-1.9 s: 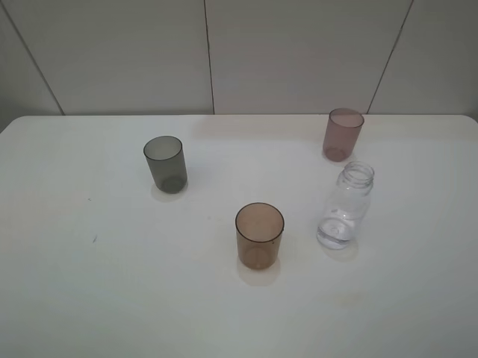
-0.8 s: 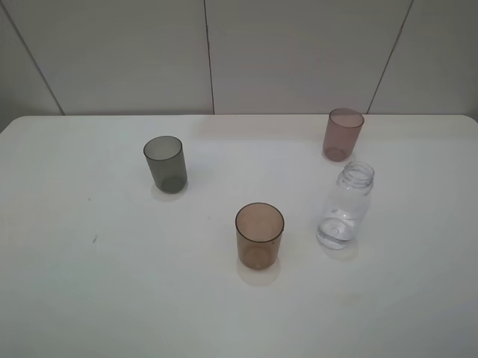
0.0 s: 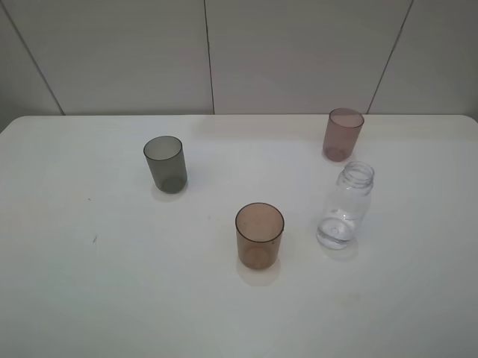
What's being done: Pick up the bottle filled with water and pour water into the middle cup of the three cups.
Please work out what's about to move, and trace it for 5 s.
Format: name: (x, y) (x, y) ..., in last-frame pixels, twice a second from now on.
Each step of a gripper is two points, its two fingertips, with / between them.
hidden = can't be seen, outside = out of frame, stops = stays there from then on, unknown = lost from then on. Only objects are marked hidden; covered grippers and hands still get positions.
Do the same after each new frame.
black robot gripper: outside outside (405, 109)/(457, 86) (385, 165)/(440, 150) (366, 222)/(423, 214) (346, 214)/(400, 199) (326, 215)/(379, 197) (324, 218)/(376, 202) (322, 222)/(374, 206) (317, 213)/(370, 200) (317, 207)/(368, 195)

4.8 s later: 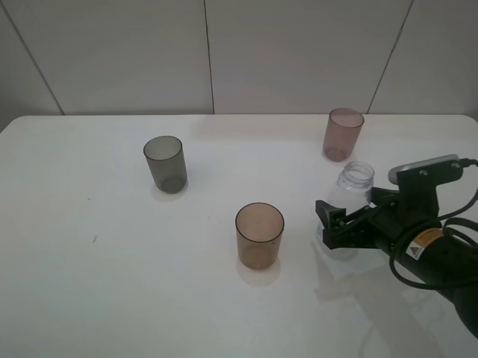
clear plastic bottle: (346, 207) (348, 205) (350, 204) (352, 182) (345, 169) (336, 156) (337, 169) (335, 167) (325, 163) (315, 161) (312, 162)
black robot gripper: (317, 206)/(370, 194) (319, 209)/(364, 199) (320, 212)/(358, 203) (321, 193)/(360, 182) (315, 184)/(353, 166) (315, 179)/(350, 150) (311, 196)/(341, 155) (319, 195)/(335, 150) (320, 189)/(324, 141) (312, 185)/(307, 138) (313, 186)/(303, 141)

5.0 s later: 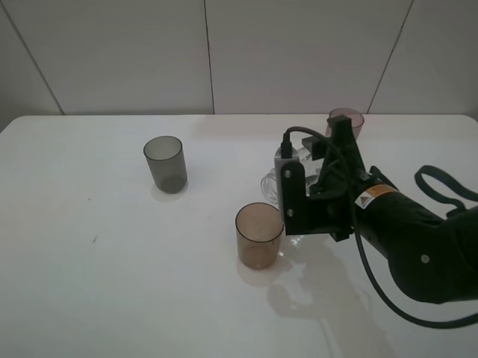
clear plastic bottle: (312, 162) (308, 167) (306, 162) (306, 160) (303, 156) (302, 153) (300, 150) (295, 149) (291, 150) stops
black robot gripper: (313, 186)/(303, 141) (314, 186)/(300, 143) (313, 181)/(296, 136) (313, 177)/(292, 133) (312, 173)/(290, 127) (312, 168)/(287, 124) (312, 163)/(284, 122) (309, 161)/(278, 123) (305, 160)/(271, 125) (305, 161)/(271, 125) (303, 167)/(274, 130)

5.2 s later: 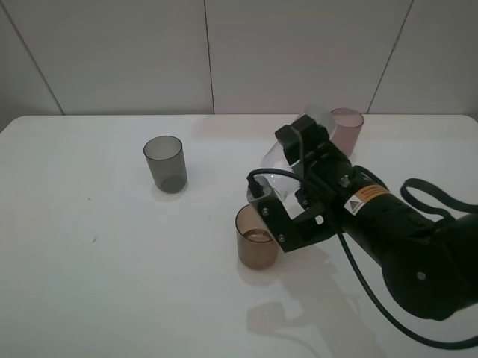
clear plastic bottle: (293, 154) (298, 144) (329, 132) (347, 125) (338, 145) (334, 163) stops
black robot gripper: (302, 171)/(276, 133) (296, 168)/(296, 119) (302, 155)/(336, 116) (320, 139)/(357, 121) (312, 154)/(350, 143) (310, 169)/(347, 157) (307, 168)/(352, 154) (314, 134)/(368, 119) (350, 104)/(402, 89) (403, 116)/(445, 102) (444, 126)/(477, 112)

